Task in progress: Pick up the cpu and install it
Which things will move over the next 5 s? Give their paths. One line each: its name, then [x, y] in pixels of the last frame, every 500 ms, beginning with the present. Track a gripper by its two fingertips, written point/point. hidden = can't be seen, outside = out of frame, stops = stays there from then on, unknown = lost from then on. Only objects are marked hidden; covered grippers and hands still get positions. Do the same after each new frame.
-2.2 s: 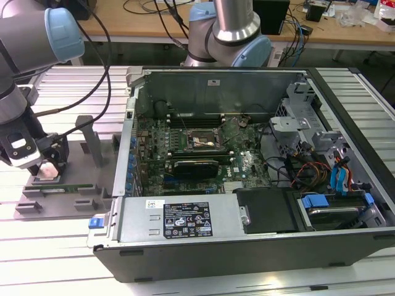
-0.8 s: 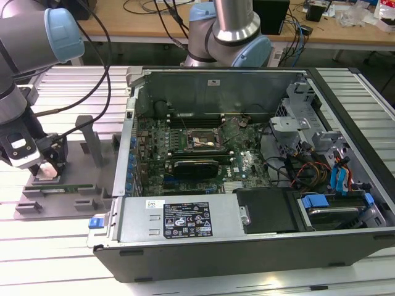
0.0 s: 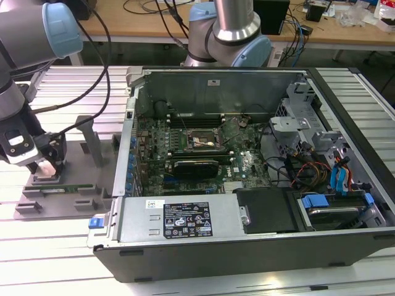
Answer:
square silver CPU: [47, 168] [46, 167] [44, 165] [43, 164] [42, 162] [40, 160] [39, 159] [37, 157] [36, 156] [34, 154] [33, 152]
gripper: [61, 171]/[40, 173] [60, 170]/[39, 171] [59, 168]/[38, 170] [58, 167]/[37, 168] [57, 165]/[36, 167] [56, 163]/[35, 165] [55, 162]/[33, 163] [54, 161]/[33, 162] [53, 159]/[31, 160] [52, 157]/[30, 158] [51, 155]/[28, 157]

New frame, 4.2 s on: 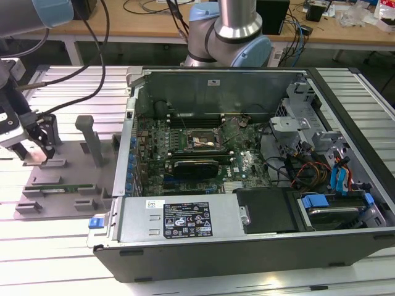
square silver CPU: [35, 155] [34, 153] [32, 151] [31, 149] [29, 147] [27, 143] [24, 140] [22, 138] [20, 135] [18, 133] [16, 129]
gripper: [53, 158]/[30, 159] [51, 156]/[29, 158] [50, 154]/[28, 156] [49, 152]/[26, 154] [47, 149]/[24, 151] [45, 146]/[21, 147] [43, 143]/[19, 145] [42, 141]/[18, 143] [41, 139]/[16, 141] [39, 136]/[14, 138] [37, 133]/[12, 135]

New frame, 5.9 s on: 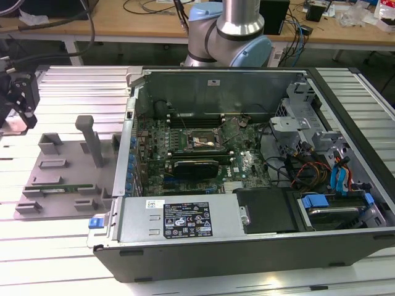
square silver CPU: [13, 125] [11, 122] [8, 117] [4, 110] [1, 104] [0, 102] [2, 102] [13, 102] [27, 102] [37, 102] [47, 102]
gripper: [34, 128]/[9, 130] [33, 125]/[7, 127] [31, 122]/[5, 124] [27, 116]/[0, 118] [22, 108]/outside [22, 107]/outside [26, 107]/outside [37, 107]/[9, 108] [48, 107]/[20, 109] [58, 107]/[31, 108] [67, 107]/[40, 108]

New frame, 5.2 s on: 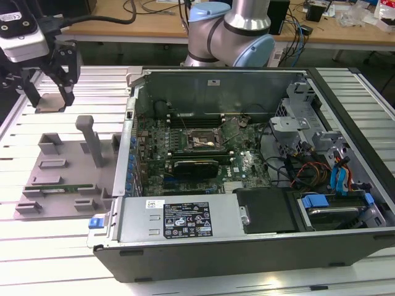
square silver CPU: [51, 102] [63, 102] [75, 102] [83, 102] [89, 102] [95, 102] [101, 102] [106, 102] [111, 102] [117, 102] [123, 102]
gripper: [71, 107]/[44, 108] [78, 107]/[51, 108] [93, 107]/[66, 108] [102, 107]/[75, 108] [107, 107]/[80, 108] [112, 107]/[86, 108] [118, 107]/[92, 108] [122, 107]/[96, 108] [128, 107]/[102, 108] [134, 107]/[108, 108] [137, 107]/[112, 108]

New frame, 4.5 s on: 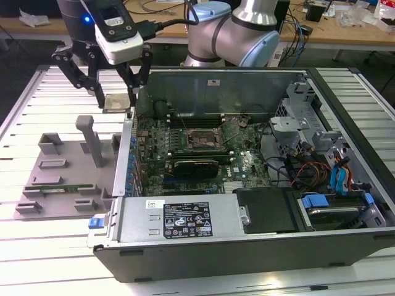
square silver CPU: [117, 102] [123, 102] [129, 103] [136, 103] [143, 104] [150, 105] [155, 106] [158, 107] [162, 108] [165, 109] [167, 111]
gripper: [134, 107]/[108, 108] [137, 107]/[112, 108] [144, 107]/[118, 109] [151, 107]/[126, 109] [158, 110]/[133, 111] [165, 109]/[140, 110] [168, 109]/[144, 110] [171, 109]/[147, 111] [175, 111]/[151, 112] [177, 113]/[154, 114] [179, 114]/[156, 116]

